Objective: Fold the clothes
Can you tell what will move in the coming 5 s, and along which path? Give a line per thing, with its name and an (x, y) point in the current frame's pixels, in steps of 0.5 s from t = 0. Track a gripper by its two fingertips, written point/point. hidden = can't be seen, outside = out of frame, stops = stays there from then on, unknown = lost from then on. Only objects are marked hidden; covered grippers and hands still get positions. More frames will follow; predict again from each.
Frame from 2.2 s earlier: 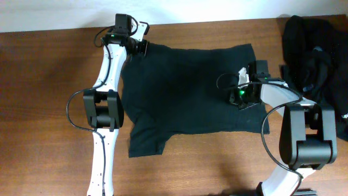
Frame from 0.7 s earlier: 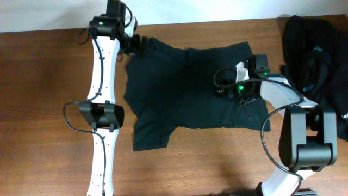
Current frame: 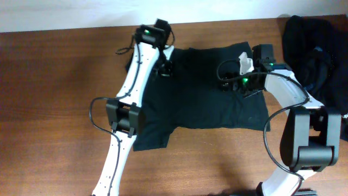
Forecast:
dark green T-shirt: (191, 89) (191, 89) (191, 89) (191, 89) (191, 89) (191, 89) (186, 92) (183, 95) stops
robot's left gripper: (156, 78)/(179, 80) (150, 90)/(173, 94) (151, 98)/(172, 103) (147, 94)/(161, 97) (151, 112)/(151, 112) (145, 118)/(145, 118) (136, 125)/(136, 125) (119, 119)/(139, 113) (108, 124)/(134, 117) (117, 132)/(141, 126) (125, 136)/(148, 130)
robot's right gripper: (219, 85)/(239, 88) (231, 86)/(251, 91) (231, 86)/(251, 91) (231, 85)/(251, 91) (230, 85)/(250, 91) (230, 85)/(250, 90) (230, 85)/(250, 90) (230, 89)/(250, 95) (250, 102)/(272, 112) (244, 126)/(265, 135) (240, 128)/(260, 135)

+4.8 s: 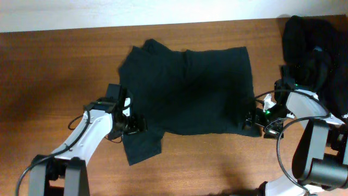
robot's left gripper: (122, 133)/(146, 127) (126, 134)/(149, 128) (128, 134)/(148, 129) (125, 136)/(146, 131) (113, 137)/(137, 132) (114, 141)/(138, 135) (120, 139)/(129, 137) (122, 139)/(133, 136) (127, 137)/(127, 137) stops
robot's right gripper: (243, 128)/(264, 137) (237, 130)/(256, 136) (241, 132)/(256, 136) (241, 132)/(256, 136) (241, 132)/(256, 136) (241, 132)/(256, 136) (241, 132)/(256, 136) (239, 131)/(256, 136) (242, 132)/(255, 136) (248, 133)/(249, 133) (248, 132)/(248, 132)

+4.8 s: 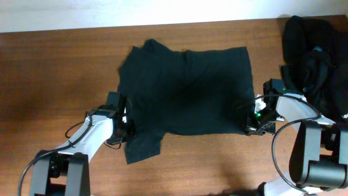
dark green T-shirt: (183, 95) (183, 94) (183, 91) (183, 88) (183, 85) stops
robot's left gripper: (128, 136)/(128, 136) (130, 133)/(130, 133) (130, 116)/(130, 116) (125, 113)/(125, 113) (124, 108)/(124, 108) (125, 103)/(125, 102) (117, 116)/(128, 111) (118, 111)/(131, 109) (123, 111)/(136, 110) (124, 113)/(135, 112) (122, 113)/(133, 113)
robot's right gripper: (248, 132)/(248, 132) (247, 132)/(248, 132) (250, 122)/(250, 122) (251, 117)/(251, 117) (251, 114)/(251, 114) (250, 108)/(250, 108) stops

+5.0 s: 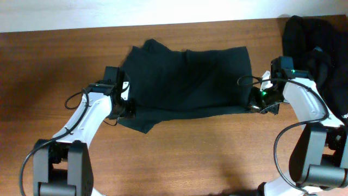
robot's left gripper: (122, 113)/(133, 113) (122, 117)/(133, 116) (125, 115)/(131, 115) (128, 113)/(128, 113) (129, 111)/(129, 111) (127, 102)/(127, 102) (125, 97)/(125, 97) (126, 94)/(126, 94) (119, 91)/(132, 88) (126, 78)/(130, 77) (136, 88)/(136, 88)
robot's right gripper: (249, 109)/(250, 109) (249, 109)/(250, 109) (249, 109)/(250, 109) (249, 109)/(250, 109) (250, 107)/(250, 107) (250, 104)/(250, 104) (250, 99)/(250, 99) (249, 98)/(249, 99) (240, 89)/(258, 97) (245, 86)/(256, 89) (243, 92)/(243, 92)

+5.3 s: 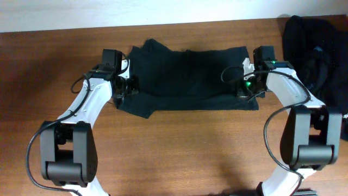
robot's left gripper: (135, 88)/(135, 88) (131, 101)/(131, 101) (121, 110)/(121, 110) (115, 120)/(130, 116) (120, 116)/(132, 112) (122, 117)/(133, 111) (133, 109)/(135, 108) (134, 97)/(137, 95) (131, 114)/(138, 109) (119, 115)/(134, 105) (124, 112)/(132, 107)
robot's right gripper: (237, 95)/(238, 95) (237, 98)/(237, 98) (237, 98)/(237, 98) (237, 98)/(237, 98) (231, 101)/(244, 103) (227, 100)/(241, 101) (218, 103)/(232, 103) (218, 103)/(232, 103) (219, 106)/(234, 105) stops

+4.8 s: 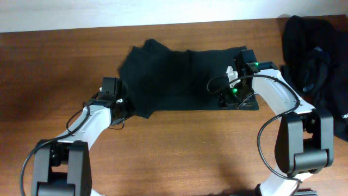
robot's left gripper: (124, 113)/(132, 108) (124, 111)/(132, 106) (124, 111)/(132, 107) (125, 109)/(131, 106) (128, 105)/(129, 105) (133, 104)/(133, 104) (130, 108)/(134, 106) (129, 114)/(137, 109) (132, 112)/(136, 109) (138, 113)/(142, 109) (136, 117)/(140, 113)

